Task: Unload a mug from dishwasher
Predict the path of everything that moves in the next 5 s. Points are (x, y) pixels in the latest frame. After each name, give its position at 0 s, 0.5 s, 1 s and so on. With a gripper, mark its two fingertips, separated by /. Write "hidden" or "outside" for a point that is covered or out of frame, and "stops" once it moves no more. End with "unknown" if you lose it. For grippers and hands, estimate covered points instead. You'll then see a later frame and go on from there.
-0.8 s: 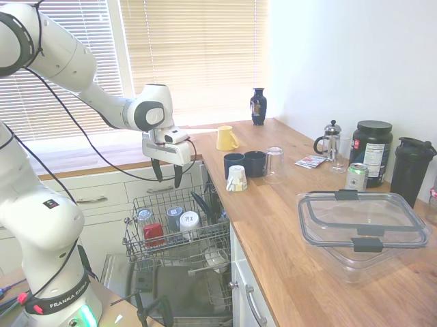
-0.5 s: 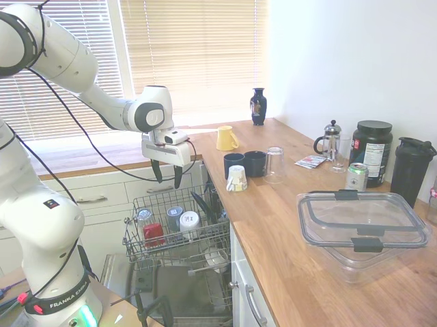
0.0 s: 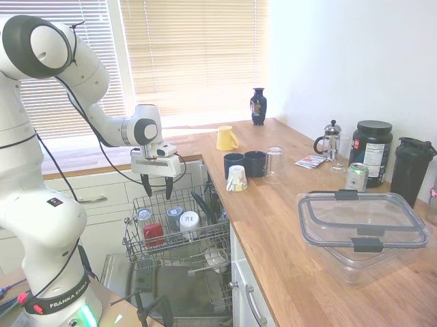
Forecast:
gripper: (169, 197)/(152, 194) (168, 211)/(150, 210) (160, 224)/(143, 224) (164, 232)/(145, 232) (165, 236)/(147, 237) (163, 237)/(145, 237) (159, 245)/(142, 243) (161, 245)/(145, 243) (160, 242)/(148, 240) (154, 238)/(151, 237) (153, 237)/(152, 237)

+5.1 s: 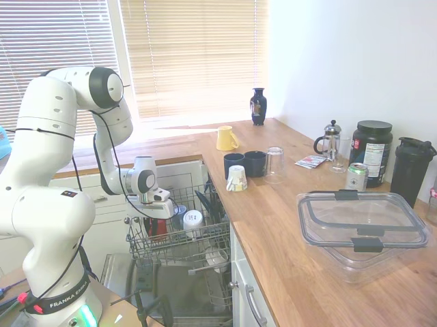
red mug: (157, 230) (163, 217) (169, 199) (178, 176) (188, 159) (197, 152) (206, 148) (212, 150) (218, 152) (217, 155) (217, 156)
gripper: (153, 236)/(152, 236) (160, 224)/(159, 224) (167, 207)/(166, 207) (173, 183)/(173, 183) (185, 165)/(184, 165) (192, 159)/(192, 159) (202, 154)/(201, 154) (207, 156)/(206, 155) (214, 157)/(213, 157) (214, 160)/(214, 160) (213, 161)/(212, 161)

